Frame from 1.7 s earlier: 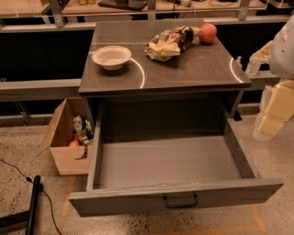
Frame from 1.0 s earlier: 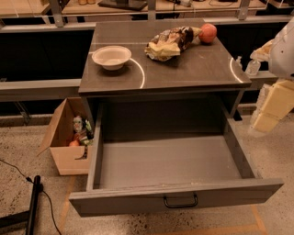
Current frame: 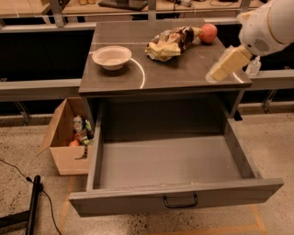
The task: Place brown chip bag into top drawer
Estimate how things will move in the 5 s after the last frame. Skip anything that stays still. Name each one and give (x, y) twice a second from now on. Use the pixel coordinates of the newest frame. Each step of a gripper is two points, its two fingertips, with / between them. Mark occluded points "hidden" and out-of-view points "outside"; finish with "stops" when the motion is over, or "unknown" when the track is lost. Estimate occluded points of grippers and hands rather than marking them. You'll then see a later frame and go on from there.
robot gripper with yellow fingers: (209, 79)/(238, 17) (196, 68)/(227, 11) (189, 66)/(223, 12) (184, 68)/(219, 19) (172, 69)/(210, 32) (164, 64)/(198, 35) (157, 58)/(189, 34) (155, 52)/(179, 36) (158, 48)/(169, 40) (162, 45)/(166, 41) (164, 41)/(168, 37)

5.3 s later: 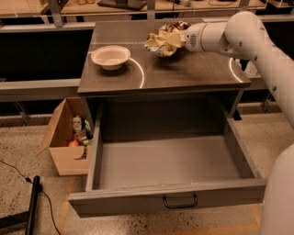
brown chip bag: (168, 38) (171, 47) (175, 59) (182, 70) (187, 81) (186, 88) (181, 118) (173, 137) (168, 146) (166, 149) (166, 148)
robot gripper with yellow fingers: (166, 39)/(169, 35) (171, 46)/(173, 41) (177, 59)/(180, 54) (187, 69)/(189, 64) (193, 80)/(196, 74) (192, 88)/(195, 83) (187, 112)/(189, 106) (177, 132)/(179, 127) (171, 142)/(174, 137) (169, 148)/(173, 142) (170, 151)/(174, 145)

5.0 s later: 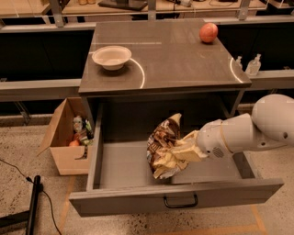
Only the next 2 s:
brown chip bag: (166, 148) (165, 146) (162, 155) stops
robot gripper with yellow fingers: (170, 151)/(174, 145) (169, 152)/(173, 146) (167, 161)/(175, 141) (180, 155)/(194, 121) (207, 127)/(212, 117)

